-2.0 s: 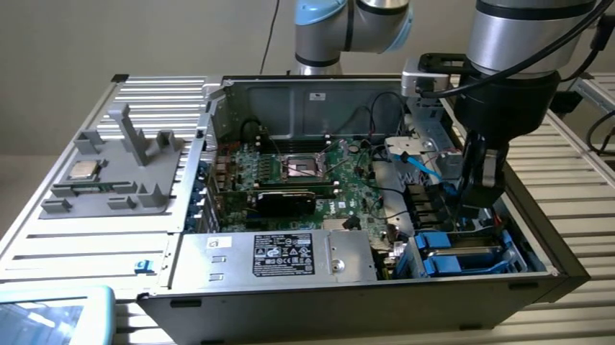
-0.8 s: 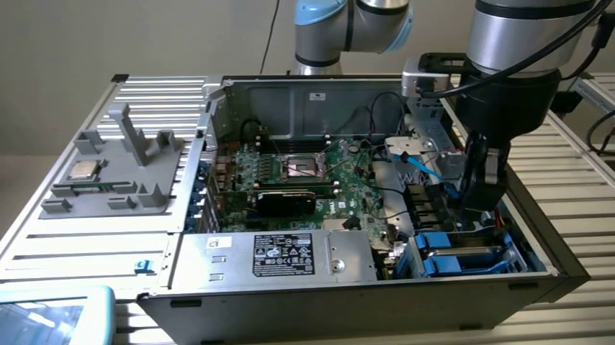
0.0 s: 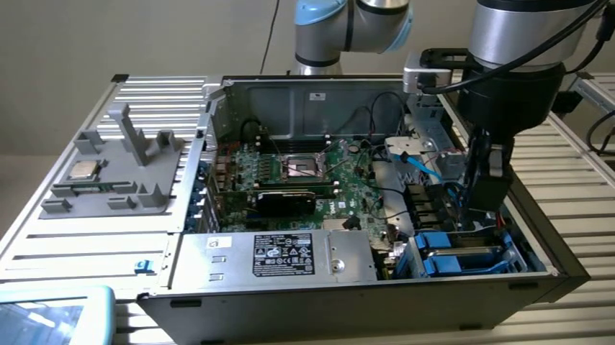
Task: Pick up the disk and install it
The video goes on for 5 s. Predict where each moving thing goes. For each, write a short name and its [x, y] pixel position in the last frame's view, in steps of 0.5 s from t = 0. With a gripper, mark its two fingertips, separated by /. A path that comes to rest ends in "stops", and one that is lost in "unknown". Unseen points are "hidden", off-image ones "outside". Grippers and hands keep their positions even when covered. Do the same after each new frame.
gripper: [474, 183]/[474, 215] [481, 174]/[482, 206] [491, 164]/[493, 197] [499, 163]/[501, 197] [499, 163]/[502, 198] [499, 163]/[502, 198] [499, 163]/[502, 198] [500, 164]/[502, 198] [500, 164]/[501, 200] [501, 171]/[502, 209] [499, 171]/[502, 209]

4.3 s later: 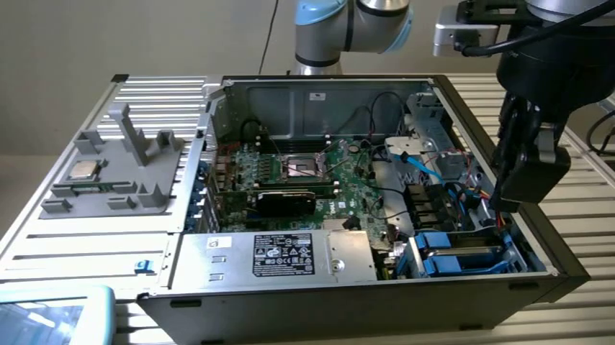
gripper: [501, 168]/[502, 205] [500, 172]/[502, 210] [497, 169]/[503, 208] [494, 167]/[503, 206] [489, 161]/[500, 200] [484, 160]/[498, 199] [483, 159]/[498, 199] [479, 158]/[498, 198] [477, 160]/[498, 199] [485, 163]/[507, 203] [488, 164]/[510, 205]

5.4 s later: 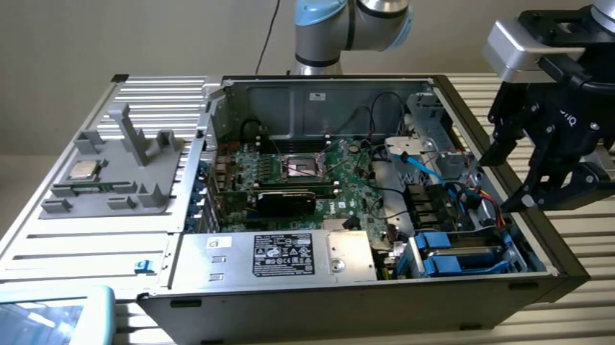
gripper: [491, 165]/[512, 205] [489, 162]/[510, 204] [491, 170]/[512, 214] [493, 177]/[514, 223] [494, 182]/[515, 230] [499, 181]/[519, 230] [502, 181]/[523, 230] [499, 187]/[521, 235] [497, 193]/[519, 240] [498, 202]/[516, 241] [495, 202]/[513, 242]

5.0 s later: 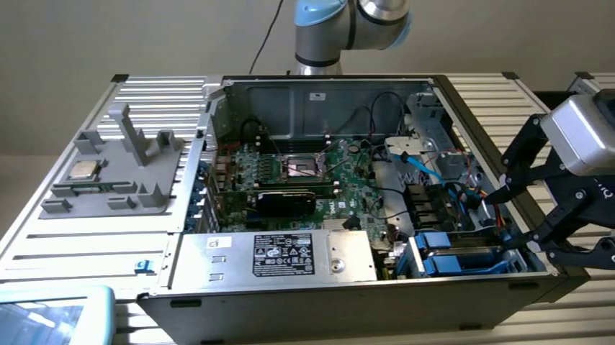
gripper: [495, 202]/[513, 242] [497, 207]/[514, 248] [494, 210]/[512, 251] [492, 216]/[506, 248] [489, 215]/[502, 246] [487, 217]/[500, 248] [486, 218]/[500, 249] [486, 216]/[499, 247] stops

